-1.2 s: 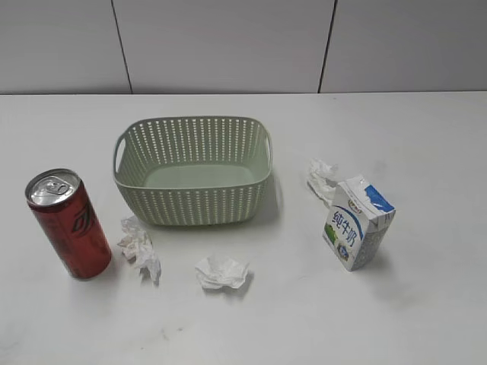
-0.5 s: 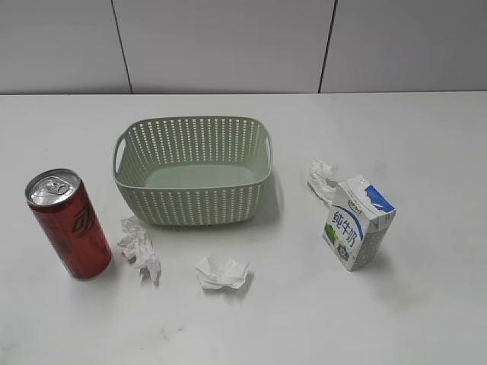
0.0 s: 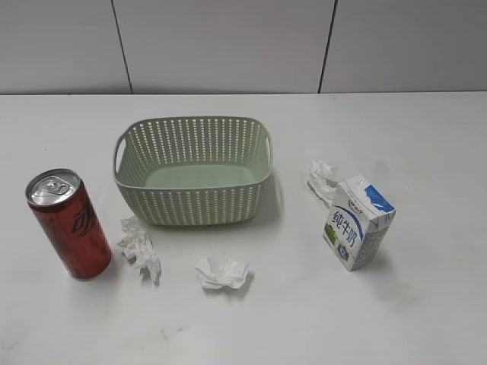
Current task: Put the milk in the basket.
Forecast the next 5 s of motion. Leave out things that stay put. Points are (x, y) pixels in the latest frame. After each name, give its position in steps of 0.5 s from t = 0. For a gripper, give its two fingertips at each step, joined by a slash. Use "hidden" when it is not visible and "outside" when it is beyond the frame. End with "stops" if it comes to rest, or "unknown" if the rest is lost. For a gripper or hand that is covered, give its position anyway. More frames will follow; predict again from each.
white and blue milk carton: (358, 224) (358, 224) (358, 224) (358, 224) (358, 224) (360, 224) (366, 215) (347, 152) (283, 111) (231, 147) (230, 169)
robot's right gripper: outside outside (386, 170)/(434, 152) (359, 200)/(401, 181) (344, 225)/(382, 208) (335, 228)/(367, 213) (347, 229)/(368, 220) (331, 159)/(354, 153) (237, 72)/(261, 67) (212, 161)/(230, 149) (206, 179)/(236, 156)

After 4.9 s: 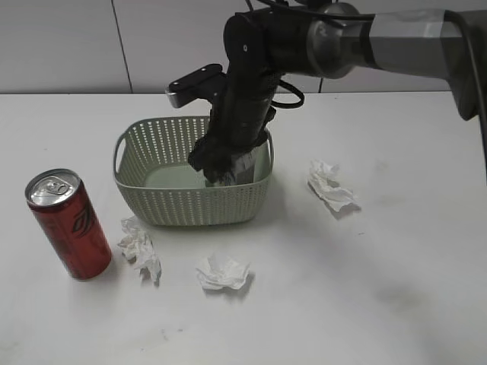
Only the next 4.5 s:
robot's right gripper: (212, 178)/(235, 161) (192, 105)/(228, 83) outside (457, 94)/outside outside outside outside outside outside outside

